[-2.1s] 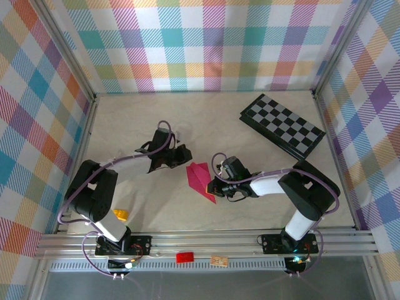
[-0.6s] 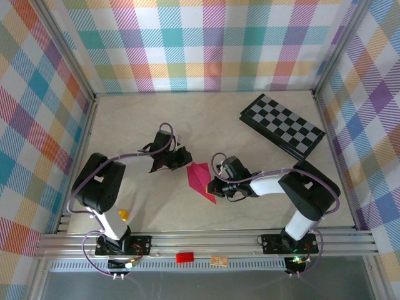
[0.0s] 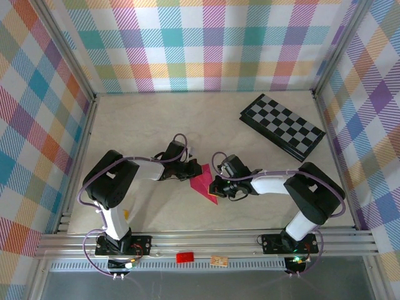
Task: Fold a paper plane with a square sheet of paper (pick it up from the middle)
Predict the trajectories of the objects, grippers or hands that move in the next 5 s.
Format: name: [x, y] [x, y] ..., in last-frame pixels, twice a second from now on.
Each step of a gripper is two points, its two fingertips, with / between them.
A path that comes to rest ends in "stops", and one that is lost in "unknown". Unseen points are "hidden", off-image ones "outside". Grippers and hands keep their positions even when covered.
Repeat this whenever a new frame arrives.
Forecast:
robot's left gripper: [202, 172]/[202, 172] [202, 172]/[202, 172] [202, 172]/[202, 172] [202, 172]/[202, 172] [201, 172]/[202, 172] [206, 173]/[207, 172] [194, 167]/[194, 167] [202, 166]/[204, 166] [202, 174]/[204, 173] stops
robot's right gripper: [209, 192]/[210, 193] [203, 186]/[203, 186] [217, 203]/[218, 203] [210, 192]/[212, 193] [211, 198]/[212, 198] [211, 197]/[212, 197] [211, 197]/[212, 197] [211, 197]/[213, 197] [213, 196]/[219, 199] [216, 204]/[223, 208] [214, 206]/[221, 210]

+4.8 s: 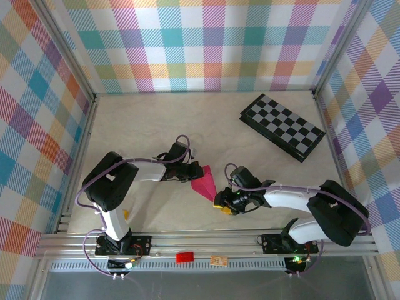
robot's right gripper: [214, 206]/[221, 210] [215, 206]/[221, 209] [216, 205]/[222, 208] [218, 205]/[225, 209] [217, 206]/[224, 209] [217, 205]/[224, 208] [219, 199]/[225, 203] [217, 194]/[225, 197] [216, 192]/[224, 196] [222, 202]/[230, 205] [218, 204]/[225, 207]

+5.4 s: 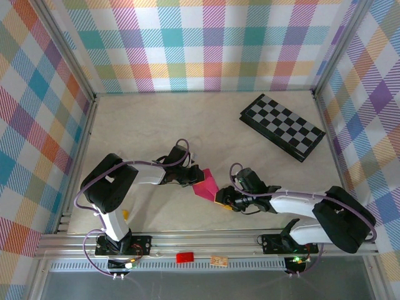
folded pink-red paper: [207, 186] [206, 185] [216, 172] [224, 154] [219, 167] [211, 175] [211, 177] [210, 178] [206, 179] stops
robot's left gripper: [203, 180]/[204, 180] [203, 178]/[205, 178] [193, 161]/[200, 160] [169, 166]/[180, 161] [154, 165]/[166, 159] [152, 171]/[163, 164] [166, 164]/[174, 157] [166, 164]/[174, 157] [174, 169]/[178, 165] [193, 167]/[193, 167] [197, 170]/[197, 170]
robot's right gripper: [215, 200]/[222, 203] [217, 199]/[219, 200] [224, 188]/[224, 188] [241, 169]/[241, 169] [219, 187]/[221, 185] [208, 186]/[217, 183] [213, 178]/[215, 179] [216, 186]/[217, 187] [209, 190]/[210, 191] [212, 176]/[215, 178] [216, 175]/[222, 177]

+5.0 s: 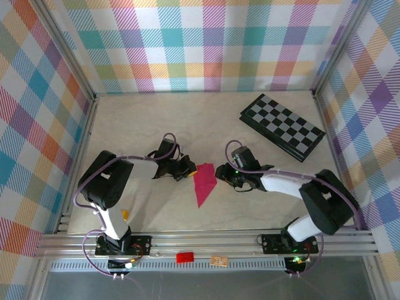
folded pink-red paper: [204, 181] [205, 181] [204, 181] [205, 180] [207, 176] [210, 172] [212, 171] stops
robot's left gripper: [197, 171]/[197, 170] [198, 171]/[198, 171] [198, 171]/[198, 171] [198, 171]/[199, 171] [194, 166]/[198, 164] [201, 180]/[208, 183] [202, 186]/[210, 192] [202, 184]/[208, 190] [202, 185]/[206, 189] [203, 186]/[204, 187] [204, 187]/[205, 188]
robot's right gripper: [216, 175]/[222, 178] [210, 180]/[217, 184] [208, 172]/[214, 175] [208, 169]/[210, 171] [212, 170]/[213, 170] [220, 168]/[220, 168] [220, 165]/[220, 165] [220, 165]/[220, 165] [220, 165]/[220, 165] [220, 165]/[220, 165] [227, 161]/[231, 165]

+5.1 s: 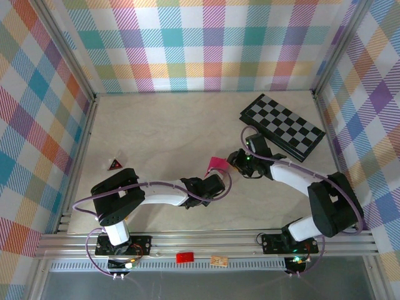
folded pink-red paper: [214, 172] [221, 171] stops
robot's left gripper: [205, 187]/[206, 188] [210, 186]/[212, 187] [216, 187]/[218, 188] stops
robot's right gripper: [229, 162]/[234, 165] [235, 169]/[240, 172] [228, 173]/[230, 174] [225, 173]/[227, 174] [223, 168]/[225, 170] stops

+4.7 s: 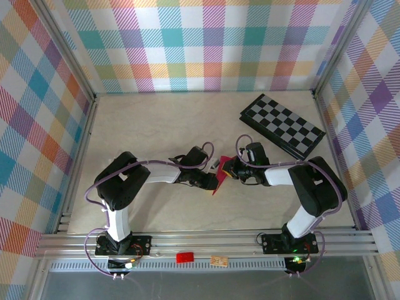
robot's left gripper: [217, 187]/[218, 188] [217, 187]/[218, 188] [217, 187]/[218, 188] [217, 187]/[218, 187] [212, 182]/[218, 182] [215, 182]/[219, 182] [216, 184]/[219, 183] [217, 186]/[217, 186] [213, 187]/[218, 187] [219, 176]/[219, 176] [222, 181]/[222, 181]

